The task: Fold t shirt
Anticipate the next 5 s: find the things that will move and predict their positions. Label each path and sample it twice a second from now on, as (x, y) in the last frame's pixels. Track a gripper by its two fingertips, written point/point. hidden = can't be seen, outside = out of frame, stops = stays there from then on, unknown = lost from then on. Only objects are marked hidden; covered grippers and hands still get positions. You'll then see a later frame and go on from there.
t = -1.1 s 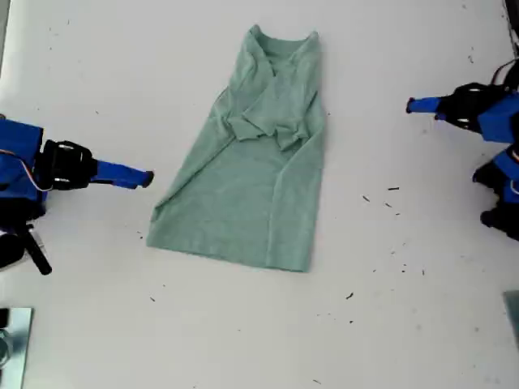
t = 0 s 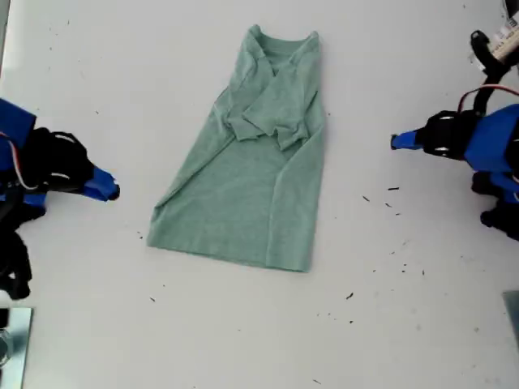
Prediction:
green t-shirt: (255, 166) (255, 166) (255, 166) (243, 171) (233, 176) (239, 175) (246, 172) stops
robot's left gripper: (121, 194)/(121, 194) (139, 194)/(113, 192) (155, 193)/(129, 188) (165, 220)/(163, 219) (168, 207)/(168, 207) (195, 211)/(194, 211) (241, 240)/(234, 237) (196, 224)/(173, 215) (131, 190)/(125, 191) (123, 200)/(119, 201) (158, 232)/(127, 223)
robot's right gripper: (399, 144)/(397, 143) (398, 145)/(396, 145) (396, 148)/(395, 148) (394, 153)/(393, 152) (394, 153)/(393, 153) (394, 153)/(393, 153) (396, 156)/(394, 155) (396, 156)/(394, 155) (399, 159)/(397, 158) (399, 174)/(397, 174) (313, 232)/(281, 244)

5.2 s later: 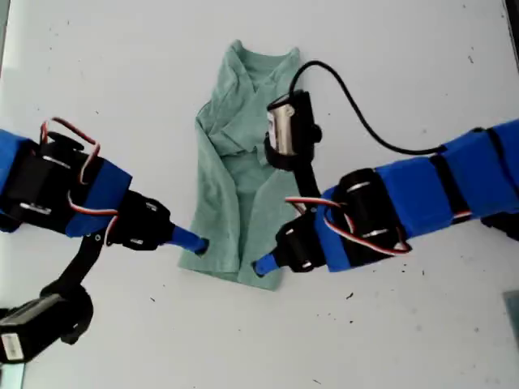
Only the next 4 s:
green t-shirt: (247, 172) (247, 188) (247, 204) (246, 209) (242, 168) (238, 133) stops
robot's left gripper: (168, 238)/(137, 225) (194, 247)/(173, 236) (223, 257)/(222, 257) (239, 319)/(239, 319) (244, 252)/(243, 252) (239, 131)/(238, 130) (153, 50)/(124, 65) (145, 170)/(135, 173) (139, 210)/(133, 208)
robot's right gripper: (297, 247)/(266, 260) (280, 259)/(254, 271) (285, 260)/(282, 262) (328, 282)/(325, 284) (277, 195)/(274, 197) (262, 91)/(259, 91) outside (403, 91)/(388, 88) (416, 132)/(404, 124)

